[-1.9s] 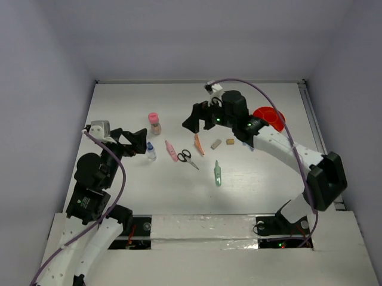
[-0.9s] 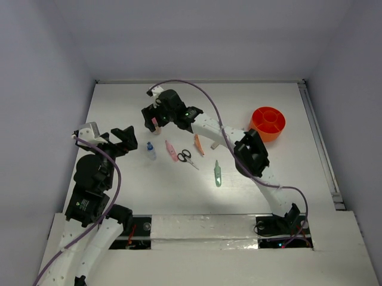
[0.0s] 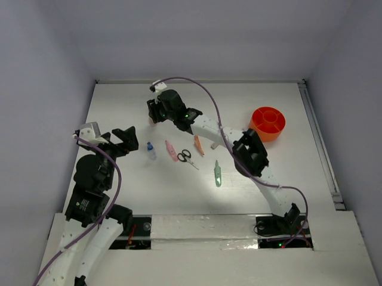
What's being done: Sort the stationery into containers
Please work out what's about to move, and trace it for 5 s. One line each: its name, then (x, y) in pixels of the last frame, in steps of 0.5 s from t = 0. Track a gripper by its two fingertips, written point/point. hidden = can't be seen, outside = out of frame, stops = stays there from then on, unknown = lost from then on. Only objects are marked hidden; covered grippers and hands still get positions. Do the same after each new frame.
pink-capped jar: (152, 116) (204, 88) hidden (273, 110) hidden hidden (270, 116) (270, 116) (270, 116) hidden hidden
robot's left gripper: (110, 132)/(134, 126) (112, 131)/(136, 127) (118, 131)/(142, 129) (119, 131)/(142, 129) (120, 131)/(143, 129) (120, 131)/(143, 129) (111, 132)/(135, 126) (108, 133)/(132, 126) (110, 132)/(133, 127) (111, 132)/(135, 128) (112, 132)/(136, 128)
robot's right gripper: (150, 113)/(157, 109) (203, 84)/(213, 81) (271, 97)/(281, 99) (273, 102)/(283, 105) (270, 108)/(279, 111) (261, 105)/(280, 110) (174, 139)/(187, 128) (144, 154)/(155, 141) (153, 147)/(157, 142) (243, 98)/(251, 99) (270, 122)/(277, 124)

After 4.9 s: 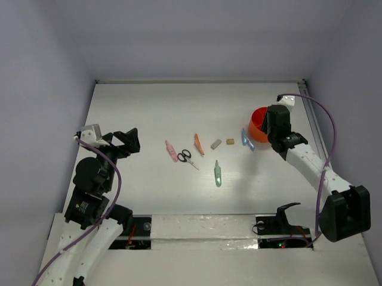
black-handled scissors: (187, 159) (187, 159) (187, 159) (187, 159) (187, 159) (187, 159) (187, 158) (187, 157) (187, 157) (220, 127) (276, 96)
robot's right gripper: (268, 121)/(275, 123) (275, 121)/(281, 123) (275, 121)/(286, 126) (253, 114)/(270, 118) (207, 131)/(217, 128) (185, 143)/(186, 142) (184, 150)/(188, 148) (189, 149)/(192, 147) (190, 149)/(190, 148) (194, 132)/(194, 132) (290, 93)/(290, 93)

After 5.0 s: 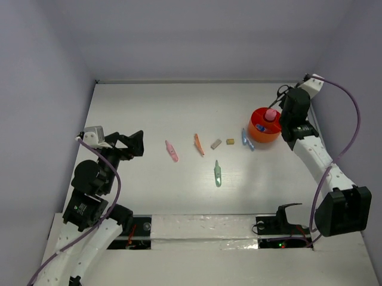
blue-capped clear bottle: (263, 129) (263, 129) (263, 129) (262, 129) (262, 129) (261, 129) (261, 129) (267, 127) (271, 127) (273, 126) hidden
black-handled scissors: (281, 96) hidden hidden hidden hidden hidden (278, 117) (274, 111) (270, 108) (267, 107) hidden
robot's right gripper: (294, 94)/(294, 94) (314, 100)/(314, 100) (301, 101)/(301, 101) (296, 107)/(296, 107) (288, 113)/(291, 114) (277, 111)/(292, 119) (272, 132)/(287, 139) (277, 128)/(291, 137) (279, 121)/(295, 130) (265, 124)/(283, 132) (265, 123)/(280, 129)

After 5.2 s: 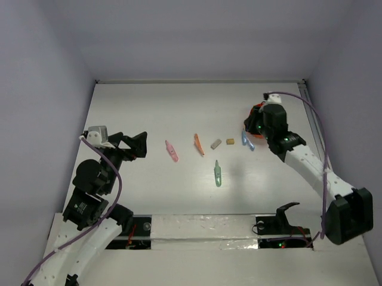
blue-capped clear bottle: hidden hidden (274, 125) (274, 125) hidden hidden hidden (276, 125) (276, 125) hidden (279, 119)
black-handled scissors: hidden hidden (267, 107) (267, 107) (267, 107) hidden (266, 108) (266, 108) (266, 108) (263, 107) (258, 108)
robot's right gripper: (244, 122)/(248, 122) (213, 147)/(226, 146) (209, 141)/(219, 140) (215, 138)/(218, 138) (250, 103)/(253, 103) (269, 113)/(273, 113) (274, 111)/(277, 113) (272, 113)/(275, 115) (270, 116)/(274, 117) (263, 115)/(274, 118) (225, 134)/(236, 132)

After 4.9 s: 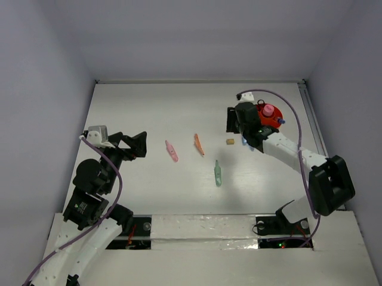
robot's right gripper: (229, 122)/(240, 122) (223, 148)/(234, 147) (226, 143)/(237, 142) (236, 134)/(242, 134) (269, 118)/(275, 120) (269, 119)/(279, 122) (249, 117)/(261, 119) (195, 149)/(205, 145) (190, 140)/(200, 136) (196, 135)/(201, 134) (199, 134)/(200, 134)

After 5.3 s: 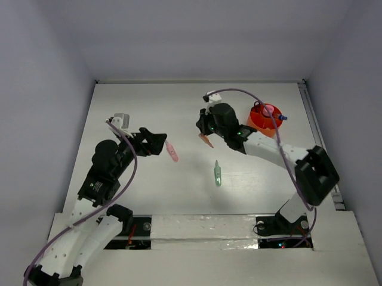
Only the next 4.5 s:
orange highlighter: (205, 138) (198, 136) (193, 140) (189, 142) (189, 141) (188, 144) (187, 140) (185, 135) (184, 131) (182, 130)
robot's left gripper: (147, 133)/(166, 134) (175, 144)/(182, 142) (181, 141)/(186, 139) (180, 138)/(185, 137) (182, 141)/(185, 140) (185, 141)/(189, 140) (173, 136)/(186, 135) (166, 136)/(178, 141) (173, 136)/(184, 146) (186, 137)/(193, 146)
robot's right gripper: (198, 123)/(199, 123) (190, 119)/(192, 119) (180, 126)/(181, 125) (180, 126)/(181, 125) (179, 125)/(181, 124) (177, 129)/(178, 128) (179, 122)/(180, 121) (179, 116)/(180, 116) (177, 112)/(178, 112) (173, 112)/(174, 113)

